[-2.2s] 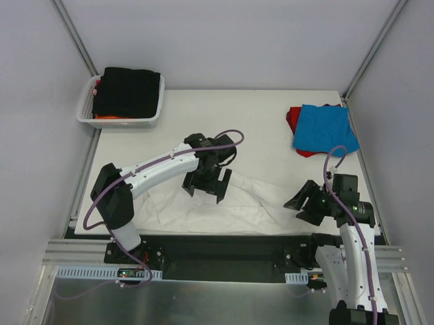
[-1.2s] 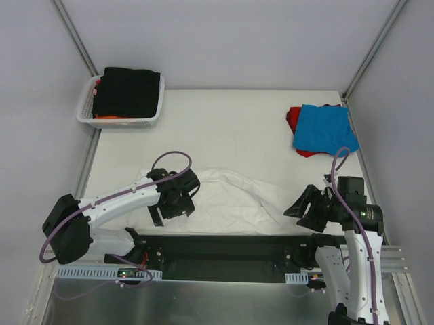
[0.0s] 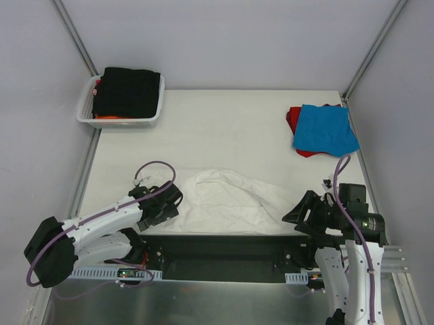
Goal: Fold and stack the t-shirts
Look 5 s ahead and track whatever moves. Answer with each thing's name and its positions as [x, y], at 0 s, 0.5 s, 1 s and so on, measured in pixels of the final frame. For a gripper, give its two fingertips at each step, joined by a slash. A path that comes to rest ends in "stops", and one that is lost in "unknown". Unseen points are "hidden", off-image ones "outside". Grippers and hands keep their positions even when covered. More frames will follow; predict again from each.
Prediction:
robot's left gripper: [147, 224]/[169, 214] [159, 215]/[181, 208] [161, 214]/[183, 207] [162, 221]/[183, 215] [164, 220]/[181, 216] [153, 223]/[170, 218] [158, 221]/[163, 220] [164, 219]/[170, 217] [166, 219]/[169, 218] [168, 216]/[170, 215] [176, 199]/[177, 199]

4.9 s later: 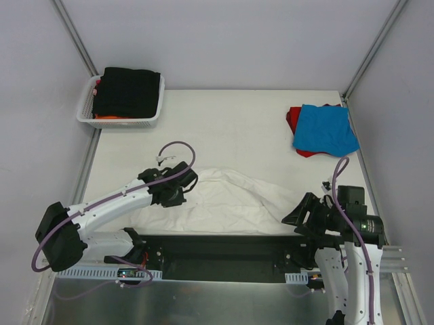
robot's left gripper: [175, 201]/[176, 201] [185, 186]/[186, 186] [185, 189]/[186, 189] [189, 187]/[190, 187] [183, 190]/[184, 190] [180, 192]/[181, 192] [180, 192]/[181, 192] [180, 193]/[180, 193] [181, 194]/[182, 194] [185, 193]/[186, 193] [187, 192]/[187, 192]
robot's right gripper: [283, 221]/[295, 229] [285, 218]/[295, 226] [284, 214]/[294, 223] [282, 213]/[291, 221] [285, 208]/[287, 210] [283, 213]/[287, 216] [282, 213]/[289, 221] [280, 214]/[288, 221] [280, 216]/[286, 222] [286, 216]/[286, 216] [288, 209]/[288, 209]

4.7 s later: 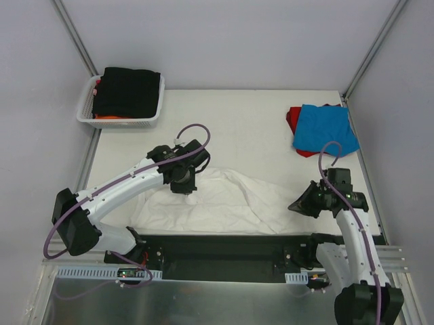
white t-shirt: [222, 204] [222, 204] [222, 204] [222, 204] [222, 204] [222, 204] [222, 201] [222, 197] stops
robot's left gripper: [186, 192]/[187, 192] [187, 192]/[187, 192] [191, 188]/[192, 188] [191, 188]/[192, 188] [191, 188]/[192, 188] [188, 189]/[189, 189] [183, 189]/[184, 189] [182, 188]/[183, 188] [188, 183]/[189, 183] stops
robot's right gripper: [289, 207]/[289, 207] [286, 206]/[286, 206] [286, 186]/[286, 186] [274, 186]/[274, 186] [280, 198]/[280, 198] [280, 200]/[280, 200] [277, 198]/[277, 198] [275, 185]/[277, 185] [276, 196]/[291, 198] [277, 213]/[290, 216] [270, 213]/[283, 216]

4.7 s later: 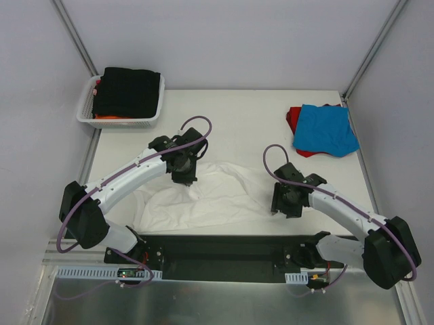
white t-shirt: [220, 194] [220, 194] [220, 194] [220, 194] [220, 194] [221, 194] [223, 196] [227, 199] [230, 201] stops
robot's left gripper: [188, 183]/[189, 183] [189, 182]/[190, 182] [190, 183]/[191, 183] [190, 183]/[191, 183] [190, 183]/[191, 183] [190, 182]/[191, 182] [178, 178]/[179, 178] [162, 176]/[163, 176] [165, 189]/[166, 189] [162, 209]/[169, 208] [177, 200]/[188, 199]
robot's right gripper: [273, 213]/[286, 216] [272, 213]/[276, 214] [269, 209]/[274, 210] [271, 209]/[276, 210] [274, 208]/[274, 208] [282, 196]/[282, 196] [299, 197]/[299, 197] [308, 188]/[308, 188] stops

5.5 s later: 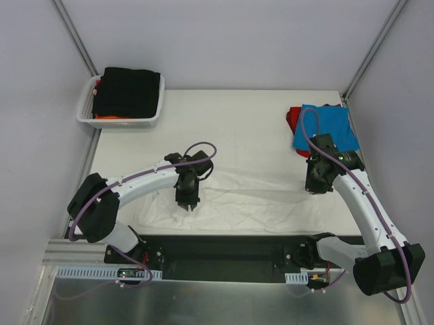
robot's left gripper: [189, 209]/[192, 209] [197, 201]/[202, 202] [196, 202]/[201, 203] [191, 204]/[197, 204] [192, 200]/[198, 200] [189, 208]/[195, 209] [192, 210]/[197, 211] [201, 200]/[206, 201] [196, 206]/[201, 207] [198, 205]/[199, 205] [205, 195]/[206, 195]

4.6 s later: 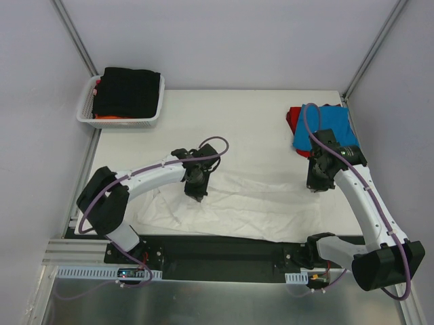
robot's left gripper: [200, 200]/[201, 200] [204, 202]/[204, 202] [196, 213]/[206, 216] [179, 208]/[202, 211] [171, 219]/[194, 223] [184, 214]/[197, 215] [180, 216]/[195, 215] [188, 215]/[189, 215] [191, 199]/[195, 199] [176, 213]/[192, 214] [187, 208]/[202, 209]
robot's right gripper: [314, 190]/[314, 190] [314, 190]/[314, 190] [314, 190]/[314, 190] [313, 193]/[314, 193] [316, 201]/[316, 201] stops

